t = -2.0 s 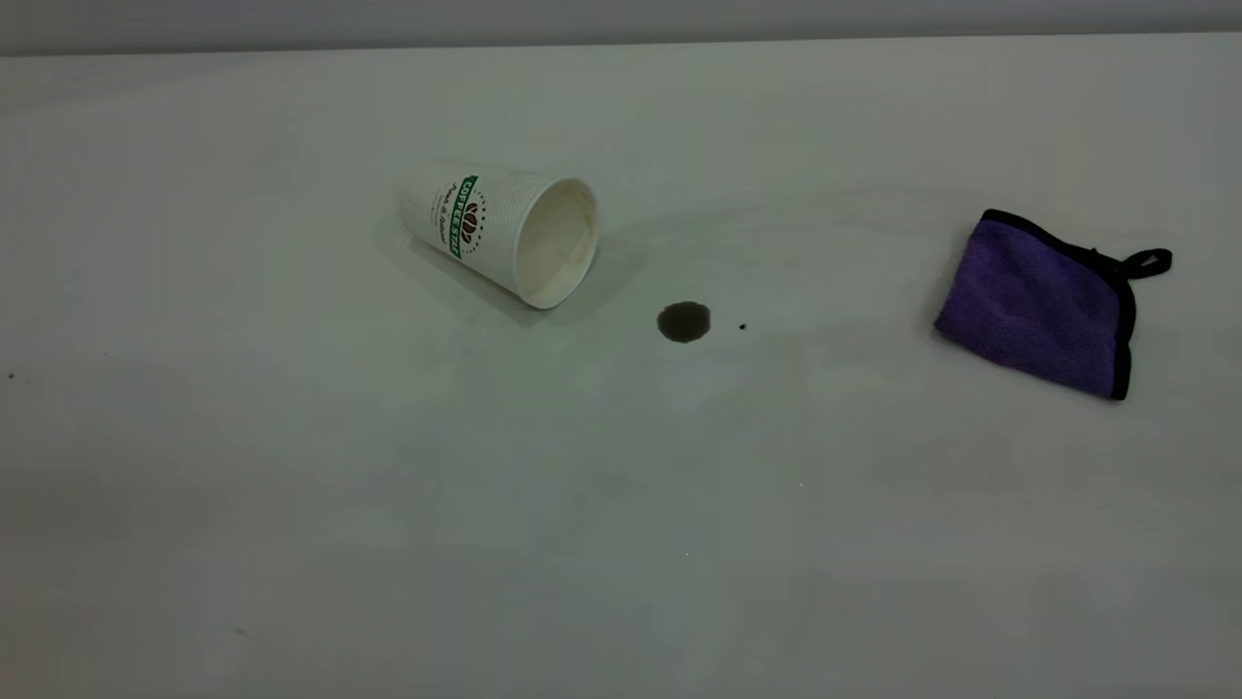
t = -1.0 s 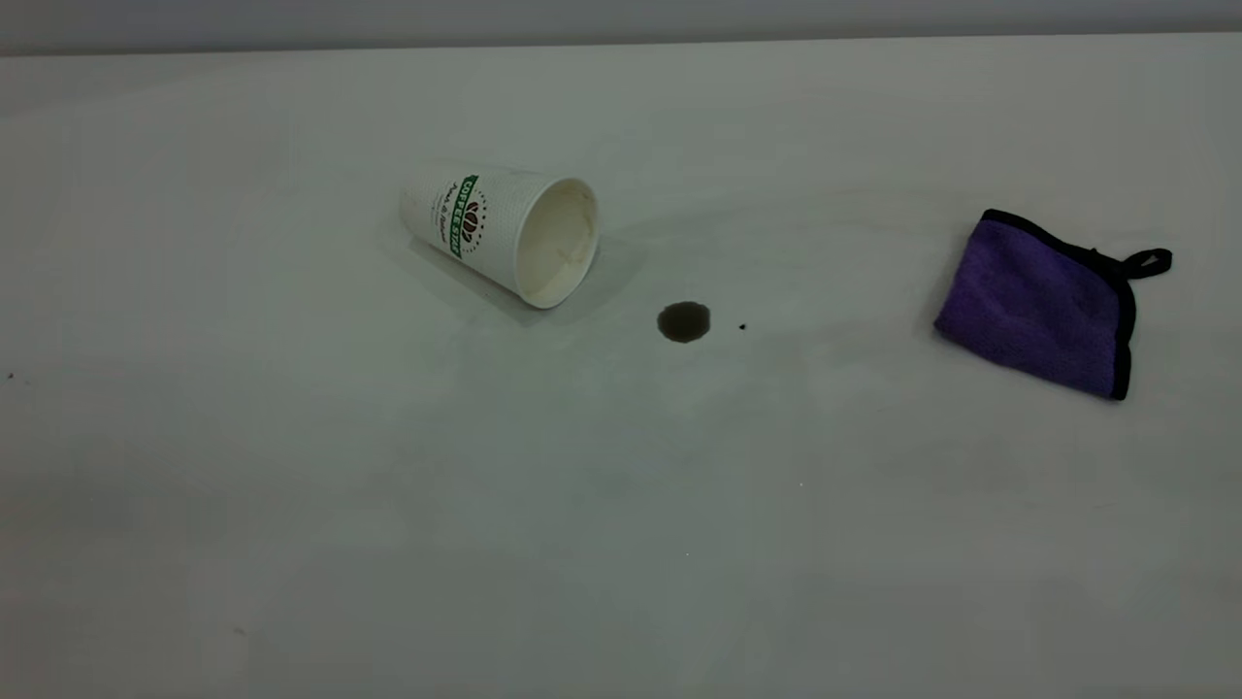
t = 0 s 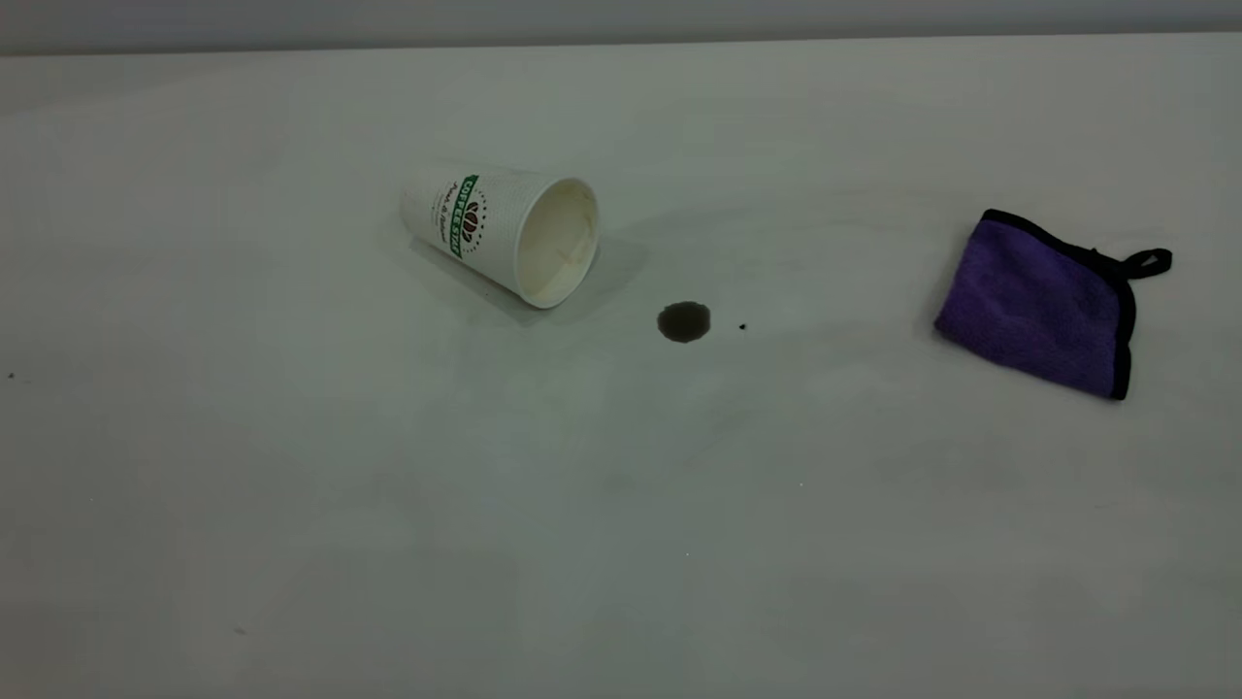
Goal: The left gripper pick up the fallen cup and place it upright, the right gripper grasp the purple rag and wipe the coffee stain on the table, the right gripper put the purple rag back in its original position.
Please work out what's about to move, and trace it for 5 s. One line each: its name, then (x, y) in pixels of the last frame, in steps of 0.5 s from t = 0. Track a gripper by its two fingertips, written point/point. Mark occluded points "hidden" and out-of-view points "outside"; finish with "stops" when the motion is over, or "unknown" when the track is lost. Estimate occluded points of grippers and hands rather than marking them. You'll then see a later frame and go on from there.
white paper cup: (505, 235) (505, 235) (505, 235) (505, 235) (491, 231) (531, 110) (539, 85) (520, 135) (512, 157) stops
robot's left gripper: outside outside outside/(301, 9) (509, 101)/(584, 178) (503, 139)/(535, 196) (519, 3)/(521, 6) (489, 30)/(490, 30) (476, 124)/(482, 125) (448, 42)/(508, 56) outside outside

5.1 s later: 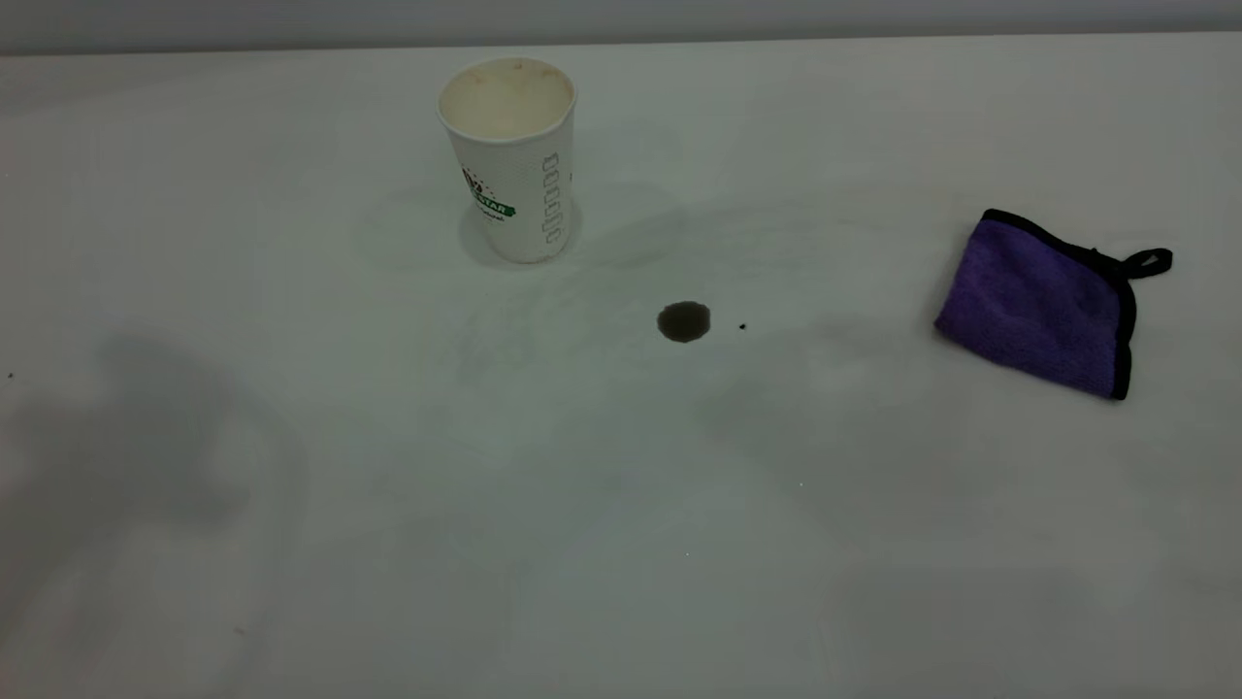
robot's right gripper: outside outside outside outside outside outside outside outside (1040, 238)/(1141, 216) (1017, 281)/(1112, 261) (1037, 301)/(1049, 299)

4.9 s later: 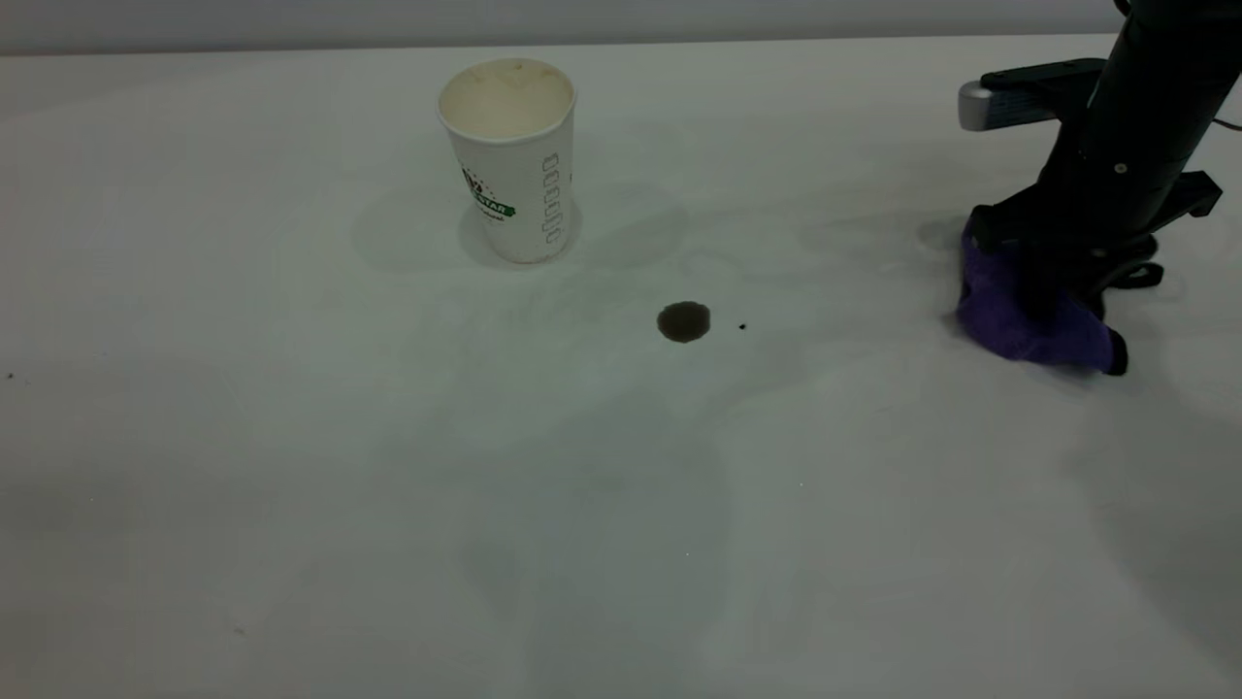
purple rag with black trim: (1038, 301) (903, 289) (693, 291) (640, 337) (767, 284) (1050, 255) (1100, 258) stops
robot's right gripper: (1035, 302)/(1064, 297) (936, 252)/(944, 251) (676, 261)/(683, 258) (630, 335)/(637, 333) (795, 291)/(802, 291) (1074, 266)/(1083, 266) (1140, 89)/outside outside outside outside outside

